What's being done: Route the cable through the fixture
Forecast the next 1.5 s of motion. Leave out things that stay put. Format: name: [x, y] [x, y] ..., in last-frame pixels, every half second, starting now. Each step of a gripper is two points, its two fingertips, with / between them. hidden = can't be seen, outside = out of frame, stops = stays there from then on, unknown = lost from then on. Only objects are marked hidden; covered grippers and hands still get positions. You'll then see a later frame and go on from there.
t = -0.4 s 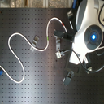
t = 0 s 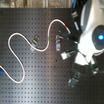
white cable with red and green marks: [34, 47] [36, 48] stops
robot's right gripper: [79, 46]/[79, 45] [88, 46]/[88, 45] [89, 46]/[89, 45] [87, 44]/[88, 43]

